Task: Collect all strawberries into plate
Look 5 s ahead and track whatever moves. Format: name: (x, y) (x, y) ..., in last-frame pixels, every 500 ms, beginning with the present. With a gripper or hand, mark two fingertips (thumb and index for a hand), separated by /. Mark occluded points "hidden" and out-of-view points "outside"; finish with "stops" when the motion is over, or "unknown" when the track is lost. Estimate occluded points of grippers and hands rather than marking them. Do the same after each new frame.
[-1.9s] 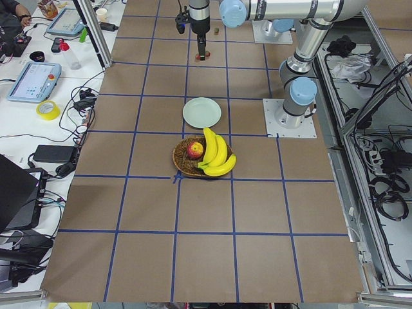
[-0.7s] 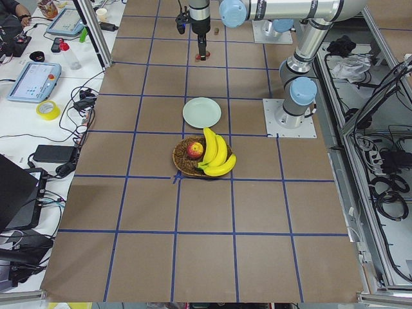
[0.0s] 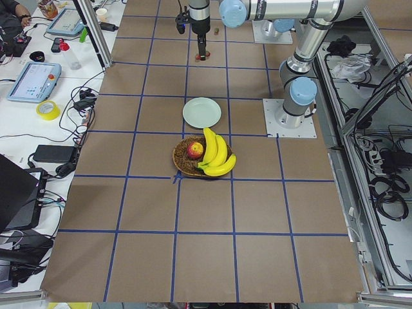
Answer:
red strawberry: (198, 57) (198, 57) (198, 57) (198, 57) (198, 57) (198, 58) (198, 60) (199, 65) (202, 73) (204, 82) (204, 82)
robot's right gripper: (193, 7)/outside (187, 33)/(188, 25) (191, 54)/(193, 46) (194, 59)/(197, 52) (196, 61)/(199, 55) (199, 61)/(200, 58) (197, 60)/(198, 57) (202, 70)/(203, 68) (206, 81)/(208, 78) (202, 63)/(207, 55) (203, 47)/(207, 38)

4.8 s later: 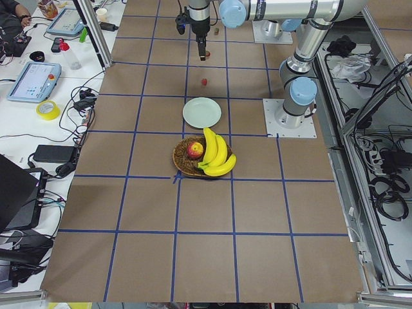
red strawberry: (207, 54) (207, 54) (207, 54) hidden hidden hidden hidden hidden (205, 75) stops
robot's right gripper: (201, 47)/(207, 38) (206, 52)/(207, 44) (210, 58)/(209, 50) (208, 59)/(207, 53) (206, 58)/(206, 55) (200, 54)/(200, 51) (201, 68)/(203, 66) (203, 77)/(205, 74) (198, 67)/(204, 60) (198, 35)/(201, 27) (206, 27)/(207, 19)

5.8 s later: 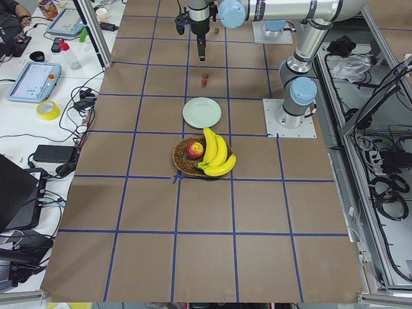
red strawberry: (216, 30) (216, 30) (216, 30) (216, 30) (216, 30) hidden hidden hidden hidden (204, 62) (203, 66)
robot's right gripper: (208, 31)/(216, 24) (208, 31)/(219, 26) (212, 34)/(224, 30) (213, 33)/(224, 29) (215, 34)/(222, 32) (216, 35)/(220, 33) (211, 34)/(214, 32) (207, 42)/(210, 39) (206, 54)/(207, 51) (205, 69)/(204, 65) (206, 71)/(204, 67)

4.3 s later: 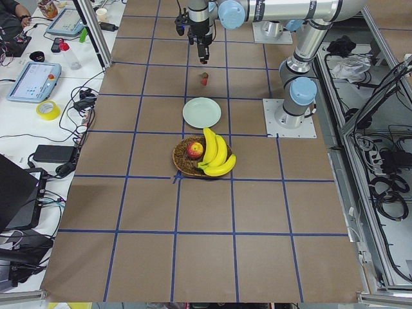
red strawberry: (204, 61) (204, 64) (203, 67) (203, 71) (203, 71) (203, 71) (203, 71) (203, 71) (203, 71) hidden hidden
robot's left gripper: (203, 62)/(202, 48) (203, 62)/(202, 48) (202, 62)/(202, 49) (202, 62)/(202, 49) (201, 63)/(201, 50) (200, 66)/(199, 53) (204, 74)/(202, 62) (208, 81)/(204, 68) (210, 86)/(205, 75) (209, 89)/(204, 77) (209, 89)/(205, 79)
robot's right gripper: (206, 64)/(205, 61) (205, 70)/(204, 67) (206, 70)/(204, 62) (202, 48)/(200, 39) (194, 5)/outside outside outside outside stops

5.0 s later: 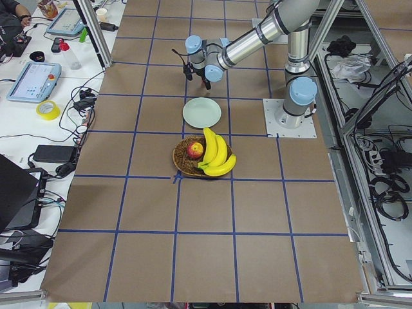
red strawberry: (204, 82) (204, 82) (204, 83) (200, 92) (195, 100) (194, 109) (195, 117) (195, 122) stops
human hand: (22, 24)/(24, 26) (22, 24)/(24, 26) (22, 24)/(24, 26) (22, 24)/(24, 26) (22, 24)/(24, 26) (22, 23)/(25, 25) (22, 20)/(26, 24) (23, 18)/(27, 22) stops
robot's left gripper: (209, 90)/(205, 79) (209, 88)/(205, 79) (206, 85)/(205, 81) (199, 84)/(198, 80) (195, 97)/(194, 93) (200, 113)/(199, 109) (202, 119)/(200, 110) (196, 107)/(194, 94) (196, 88)/(194, 76) (201, 82)/(197, 70) (208, 80)/(203, 69)

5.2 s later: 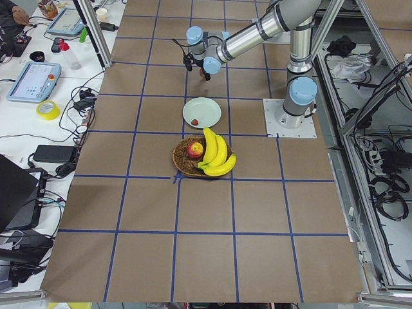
red strawberry: (205, 75) (205, 75) (203, 76) (197, 78) (194, 85) (196, 101) (197, 110) (197, 113) stops
human hand: (23, 16)/(27, 20) (21, 15)/(25, 18) (24, 13)/(28, 16) (35, 10)/(38, 12) (41, 8)/(44, 10) stops
robot's left gripper: (209, 81)/(205, 70) (209, 80)/(206, 73) (208, 79)/(207, 75) (202, 77)/(200, 73) (195, 89)/(194, 85) (198, 106)/(197, 102) (201, 114)/(199, 105) (196, 104)/(192, 91) (193, 82)/(189, 70) (199, 73)/(195, 61) (203, 74)/(200, 62)

